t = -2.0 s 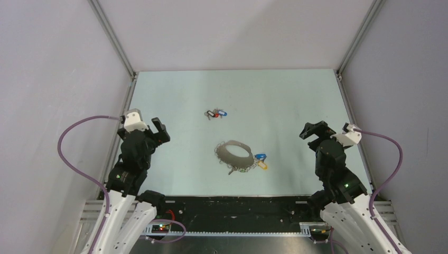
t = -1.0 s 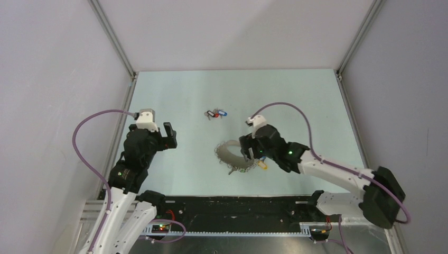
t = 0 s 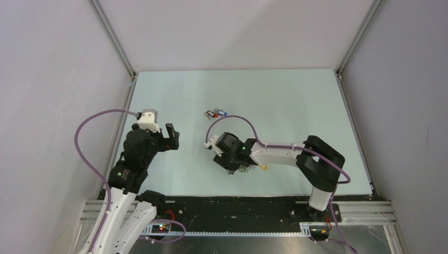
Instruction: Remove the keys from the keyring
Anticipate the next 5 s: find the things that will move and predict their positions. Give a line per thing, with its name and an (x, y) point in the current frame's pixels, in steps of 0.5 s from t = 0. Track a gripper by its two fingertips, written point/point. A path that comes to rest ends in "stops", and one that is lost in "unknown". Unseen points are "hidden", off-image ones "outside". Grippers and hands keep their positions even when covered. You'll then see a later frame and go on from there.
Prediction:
large metal keyring plate with small rings: (235, 156) (237, 159) (235, 138) (242, 129) (242, 130) (242, 130) (242, 130) (242, 136) (231, 136) (221, 137) (225, 136)
key with blue tag: hidden (255, 166) (244, 156) (250, 149) (250, 151) (249, 151) (253, 153) (249, 157) (226, 150) (218, 163) (217, 156)
key with yellow tag: (262, 165) (260, 173) (246, 157) (250, 150) (249, 155) (248, 153) (250, 155) (250, 158) (228, 155) (214, 163) (213, 155)
robot's left gripper: (157, 133)/(178, 133) (159, 133)/(180, 133) (184, 135)/(199, 137) (210, 137)/(220, 146) (224, 131)/(232, 144) (236, 128)/(241, 138) (244, 131)/(245, 132) (239, 133)/(239, 133) (235, 139)/(235, 139) (221, 135)/(221, 135) (215, 121)/(215, 121)
robot's right gripper: (228, 169)/(232, 161) (226, 158)/(226, 158) (233, 135)/(233, 135) (242, 125)/(242, 125) (244, 124)/(244, 124) (242, 126)/(242, 126) (243, 125)/(243, 125) (244, 125)/(245, 125) (248, 140)/(257, 132) (244, 143)/(252, 133) (242, 141)/(246, 131)

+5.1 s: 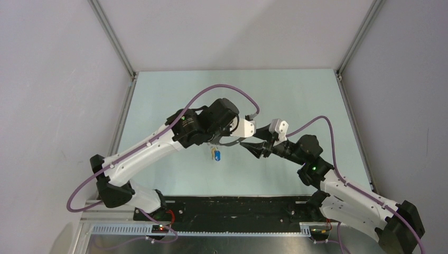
large metal keyring plate with small rings: (225, 135) (229, 129) (229, 132) (228, 138) (226, 140) (223, 141) (228, 140) (233, 139) (234, 141) (235, 140) (233, 143)
key with blue tag: (217, 155) (215, 142) (216, 148) (221, 162) (221, 163) (222, 165) (219, 163) (227, 165) (225, 169) (228, 167) (222, 167)
key with yellow tag: (213, 154) hidden (214, 148) (217, 162) (218, 164) (220, 165) (217, 163) (224, 166) (221, 170) (225, 169) (220, 169)
robot's left gripper: (217, 119)/(217, 119) (218, 119)/(218, 119) (221, 122)/(221, 122) (223, 129)/(223, 129) (223, 132)/(223, 132) (222, 131)/(222, 131) (223, 131)/(223, 131) (225, 131)/(225, 131) (229, 131)/(229, 131) stops
robot's right gripper: (240, 142)/(245, 132) (242, 141)/(247, 131) (234, 145)/(235, 140) (231, 140)/(233, 134) (226, 138)/(227, 133) (225, 138)/(225, 135) (225, 135)/(225, 135) (233, 131)/(233, 131) (234, 134)/(234, 134) (233, 132)/(233, 132) (233, 138)/(233, 138)

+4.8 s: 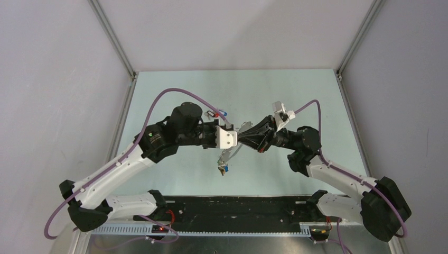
large metal keyring plate with small rings: (234, 142) (231, 145) (229, 149) (226, 148) (224, 149) (223, 148) (224, 145) (224, 142) (227, 139) (232, 140) (229, 141)
key with blue tag: (225, 168) (219, 166) (222, 167) (220, 169) (215, 169) (211, 165) (214, 172) (215, 168) (218, 161) stops
key with yellow tag: (222, 170) (217, 168) (220, 167) (217, 170) (213, 170) (208, 166) (212, 173) (212, 168) (215, 161) stops
robot's left gripper: (230, 134)/(230, 134) (228, 135)/(228, 135) (224, 135)/(224, 135) (220, 135)/(220, 135) (218, 135)/(218, 135) (217, 136)/(217, 136) (219, 134)/(219, 134) (220, 125)/(220, 125) (222, 126)/(222, 126) (225, 129)/(225, 129) (227, 131)/(227, 131)
robot's right gripper: (234, 136)/(234, 136) (230, 138)/(230, 138) (226, 142)/(226, 142) (222, 143)/(222, 143) (218, 144)/(218, 144) (218, 144)/(218, 144) (224, 143)/(224, 142) (226, 151)/(227, 146) (230, 151)/(232, 144) (230, 143)/(232, 136) (229, 141)/(230, 135)

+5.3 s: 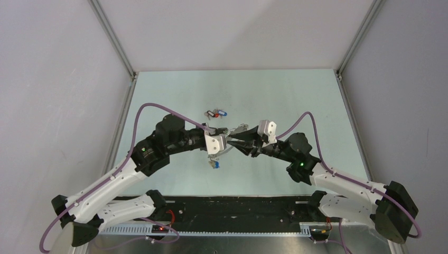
key with blue tag: (216, 165) (218, 167) (217, 166) (220, 169) (222, 169) (221, 167) (225, 168) (230, 167) (224, 169) (216, 175) (218, 174)
key with yellow tag: (213, 164) (215, 167) (215, 167) (218, 170) (219, 170) (218, 167) (223, 170) (228, 168) (221, 169) (212, 174) (214, 174)
robot's right gripper: (227, 140)/(229, 135) (227, 138)/(228, 135) (227, 137)/(228, 134) (227, 136)/(228, 132) (227, 140)/(227, 138) (228, 139)/(228, 139) (233, 138)/(233, 138) (232, 139)/(232, 139) (229, 143)/(229, 143) (225, 146)/(225, 146) (229, 147)/(229, 147)

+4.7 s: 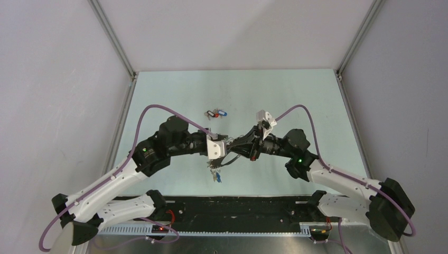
key with blue tag: (218, 177) (217, 172) (223, 170) (230, 172) (229, 172) (227, 174) (229, 177) (227, 177) (226, 173) (223, 174) (217, 174)
key with yellow tag: (214, 176) (215, 172) (221, 170) (227, 172) (226, 171) (226, 175) (228, 178) (224, 178) (223, 173) (220, 174) (215, 175)
robot's right gripper: (226, 147)/(226, 147) (228, 148)/(228, 148) (232, 148)/(232, 148) (233, 145)/(233, 145) (232, 144)/(232, 144) (232, 146)/(232, 146) (235, 148)/(235, 148) (234, 148)/(234, 148) (232, 148)/(232, 148) (228, 150)/(228, 150) (226, 150)/(226, 150)

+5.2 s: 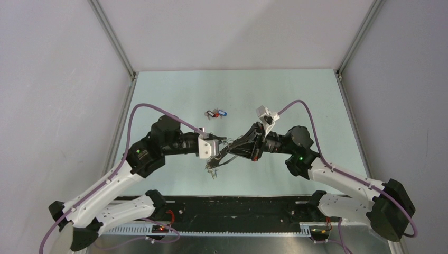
large metal keyring plate with small rings: (227, 153) (225, 154) (225, 151) (228, 146) (233, 144) (231, 146) (234, 142) (229, 147) (234, 145) stops
key with blue tag: (215, 173) (208, 177) (211, 178) (217, 176) (221, 170) (223, 172) (232, 166) (220, 172) (228, 169) (235, 170) (232, 167)
key with yellow tag: (213, 174) (206, 177) (209, 179) (214, 177) (217, 172) (221, 174) (228, 166) (216, 173) (227, 169) (235, 171) (229, 168)
robot's right gripper: (225, 150)/(225, 150) (223, 150)/(223, 150) (225, 146)/(225, 145) (231, 148)/(232, 142) (234, 150)/(236, 142) (232, 144)/(234, 138) (232, 142)/(233, 137) (229, 139)/(229, 139) (235, 138)/(235, 138) stops

